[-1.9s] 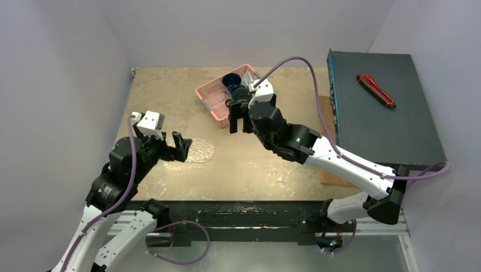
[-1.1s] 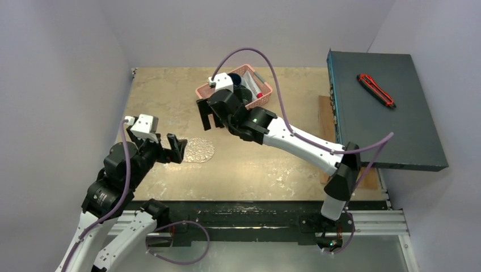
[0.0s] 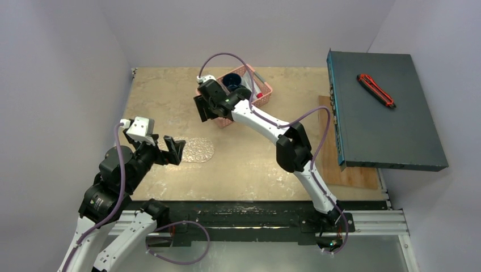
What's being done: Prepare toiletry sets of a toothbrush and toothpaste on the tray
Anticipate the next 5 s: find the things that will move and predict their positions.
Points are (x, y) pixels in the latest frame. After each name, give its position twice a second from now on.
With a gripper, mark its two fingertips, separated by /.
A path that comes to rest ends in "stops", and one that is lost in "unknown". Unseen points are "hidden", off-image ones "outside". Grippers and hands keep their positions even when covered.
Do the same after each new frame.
pink plastic basket: (234, 95) (234, 95) (234, 95) (237, 97) (242, 101) stops
dark green mug: (241, 96) (241, 96) (241, 96) (243, 99) (246, 104) stops
dark blue mug: (232, 83) (232, 83) (232, 83) (235, 85) (241, 89) stops
white toothpaste tubes: (252, 86) (252, 86) (252, 86) (255, 89) (261, 95) (263, 98) stops
robot's right gripper: (204, 116)/(217, 111) (208, 116)/(218, 113) (211, 119)/(218, 116) (214, 118)/(216, 118) (213, 121)/(215, 120) (209, 117)/(216, 117) (231, 92)/(238, 92) (257, 93)/(266, 92) (268, 95)/(281, 95) (268, 99)/(279, 98) (271, 98)/(276, 98)

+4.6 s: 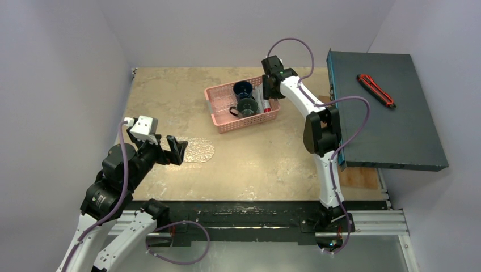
pink plastic basket: (241, 104) (241, 104) (241, 104) (238, 104) (236, 107) (237, 112) stops
dark green mug: (247, 108) (246, 108) (245, 108) (240, 109) (237, 113) (238, 118) stops
dark blue mug: (243, 91) (242, 91) (242, 90) (241, 91) (242, 95) (244, 101) stops
white toothpaste tubes: (263, 99) (262, 99) (262, 99) (259, 102) (258, 109) (261, 115) stops
robot's right gripper: (268, 99)/(278, 98) (273, 98)/(276, 97) (273, 98)/(275, 98) (270, 103)/(272, 103) (268, 111)/(269, 111) (272, 119)/(273, 118) (272, 120)/(276, 119) (262, 110)/(272, 109) (223, 128)/(233, 124) (198, 149)/(206, 144) (184, 147)/(193, 143)

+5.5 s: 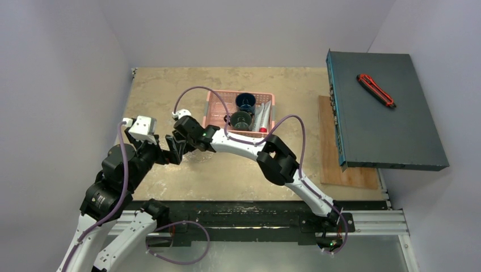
clear textured oval tray: (180, 151) (180, 151) (182, 151) (189, 153) (199, 157) (210, 162) (223, 169) (228, 171) stops
robot's right gripper: (182, 148)/(191, 143) (184, 151)/(193, 146) (189, 152)/(197, 147) (198, 158)/(207, 153) (209, 165)/(218, 159) (221, 172)/(230, 167) (238, 181)/(247, 177) (244, 179)/(254, 175) (223, 160)/(231, 158) (220, 148)/(220, 148) (221, 143)/(221, 143)

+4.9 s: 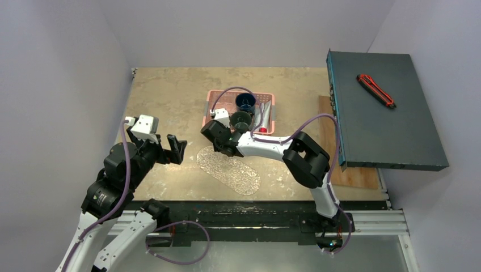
clear textured oval tray: (228, 171) (228, 171) (228, 171) (226, 177) (225, 181) (225, 181) (225, 181) (225, 181) (226, 179) (231, 177) (233, 176)
robot's right gripper: (221, 142)/(221, 142) (223, 144)/(223, 144) (217, 146)/(217, 146) (212, 155)/(212, 155) (214, 158)/(214, 158) (228, 160)/(228, 160) (247, 180)/(247, 180) (253, 189)/(253, 189) (254, 187)/(254, 187) (267, 176)/(267, 176) (268, 168)/(268, 168)

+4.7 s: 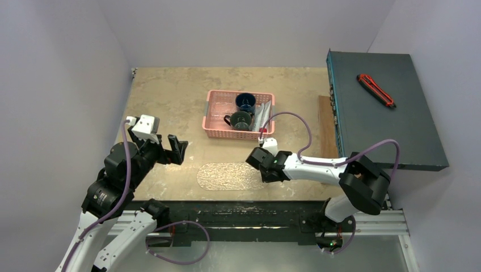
dark green mug: (240, 121) (240, 121) (240, 121) (240, 121) (240, 121) (239, 121) (239, 121) (239, 119) (235, 117) (223, 128) (213, 150)
robot's left gripper: (161, 135)/(187, 141) (161, 135)/(187, 141) (161, 135)/(186, 141) (161, 136)/(187, 142) (162, 136)/(187, 142) (162, 136)/(187, 142) (161, 136)/(187, 142) (161, 136)/(186, 142) (160, 136)/(185, 142) (155, 136)/(182, 140) (149, 136)/(176, 139)
robot's right gripper: (270, 176)/(270, 176) (262, 156)/(263, 156) (246, 127)/(257, 127) (244, 115)/(255, 116) (246, 118)/(255, 119) (247, 120)/(252, 121) (250, 121)/(250, 121) (251, 119)/(252, 119) (251, 106)/(251, 106) (229, 120)/(229, 120) (219, 140)/(219, 140)

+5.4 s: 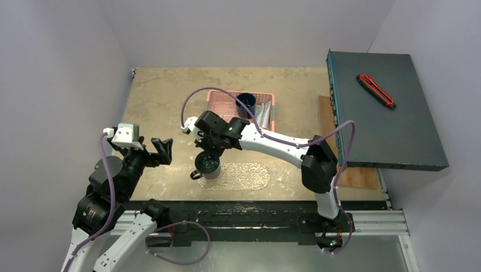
robot's right gripper: (212, 153)/(212, 153) (210, 158)/(210, 157) (209, 160)/(209, 159) (209, 161)/(209, 161) (207, 165)/(210, 160) (207, 150)/(213, 144) (223, 113)/(232, 109) (234, 107)/(242, 104) stops

